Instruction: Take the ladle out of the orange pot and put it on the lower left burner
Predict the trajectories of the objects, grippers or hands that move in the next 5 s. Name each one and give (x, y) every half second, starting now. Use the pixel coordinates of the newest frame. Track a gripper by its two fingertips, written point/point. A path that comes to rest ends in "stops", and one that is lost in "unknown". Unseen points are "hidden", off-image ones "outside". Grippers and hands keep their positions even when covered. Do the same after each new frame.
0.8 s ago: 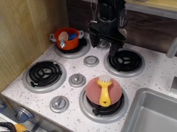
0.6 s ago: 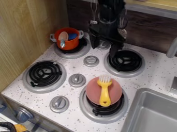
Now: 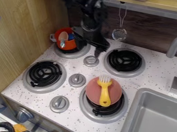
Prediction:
white ladle with teal handle: (63, 39) (63, 39) (63, 39) (63, 39) (63, 39) (63, 39) (64, 39) (63, 37) (62, 33) (62, 33) (62, 35)
orange pot with grey handles: (67, 38) (67, 38) (67, 38) (67, 38) (67, 38) (69, 39) (72, 39) stops
black robot gripper: (79, 49)/(96, 57) (72, 36)/(89, 46) (66, 38)/(83, 48) (60, 40)/(77, 50) (54, 42)/(71, 52) (56, 44)/(67, 50) (59, 46)/(64, 48) (58, 43)/(64, 46) (59, 38)/(65, 41) (61, 38)/(68, 41) (64, 41)/(73, 44)

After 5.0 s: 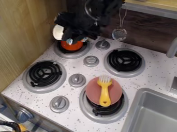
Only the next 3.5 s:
white ladle with teal handle: (62, 35) (59, 52) (57, 61) (54, 67) (52, 73) (53, 76) stops
black robot gripper: (64, 41)/(73, 44) (69, 51)/(76, 50) (71, 57)/(78, 56) (70, 63)/(78, 61) (66, 65)/(79, 64) (65, 60)/(83, 59) (63, 53)/(85, 57) (75, 53)/(95, 60)

